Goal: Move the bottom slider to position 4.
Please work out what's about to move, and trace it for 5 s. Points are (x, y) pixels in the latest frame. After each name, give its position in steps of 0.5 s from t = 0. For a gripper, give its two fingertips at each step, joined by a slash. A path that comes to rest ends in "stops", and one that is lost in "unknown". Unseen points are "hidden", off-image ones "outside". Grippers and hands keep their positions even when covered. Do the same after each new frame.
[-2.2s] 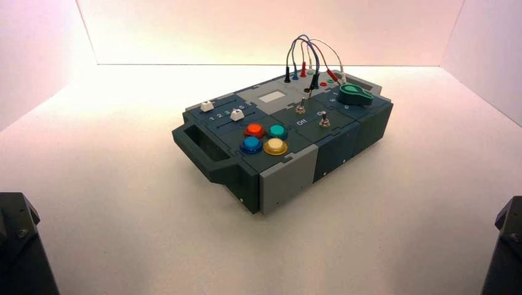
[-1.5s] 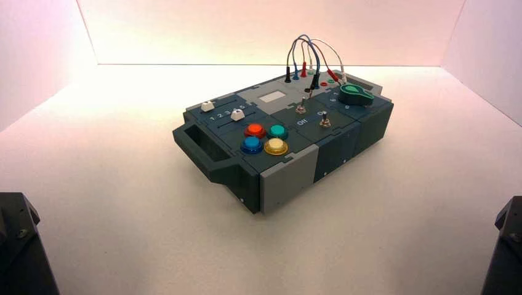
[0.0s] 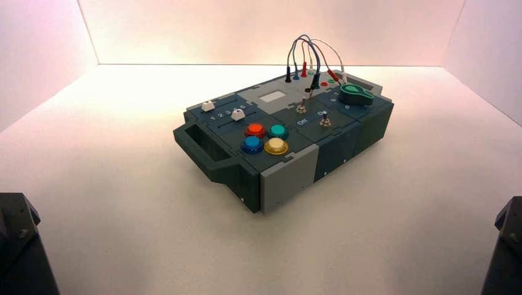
white slider knob: (237, 115) (237, 115) (237, 115) (237, 115) (237, 115) (237, 115) (237, 115) (237, 116) (227, 114) hidden hidden
robot's left gripper: outside (272, 30)/(273, 30) (288, 123)/(288, 123) (295, 143)/(295, 143) (297, 172)/(298, 173) (297, 172)/(297, 172) (299, 163)/(300, 163) (300, 165)/(300, 166) (275, 175)/(275, 175) (241, 159)/(241, 159) (250, 120)/(250, 120)
robot's right gripper: outside outside (312, 10)/(312, 10) (294, 41)/(294, 41) (287, 53)/(287, 53) (282, 65)/(283, 65) (298, 84)/(298, 84) (306, 86)/(306, 86) (313, 91)/(313, 91) (321, 95)/(321, 95) (328, 93)/(328, 93)

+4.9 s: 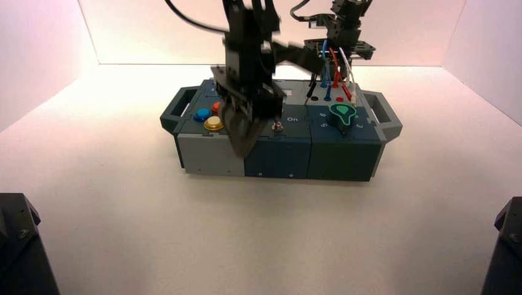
robot's left gripper: (244, 141)/(244, 141) (245, 33)/(245, 33) (191, 62)/(191, 62) (193, 90)/(193, 90) (199, 81)/(199, 81) (207, 87)/(207, 87) (212, 88)/(212, 88) (214, 88)/(214, 88) stops
robot's right gripper: (327, 95)/(328, 95) (323, 61)/(323, 61) (311, 32)/(311, 32) (343, 26)/(343, 26) (357, 33)/(358, 33) (363, 38)/(363, 38) stops

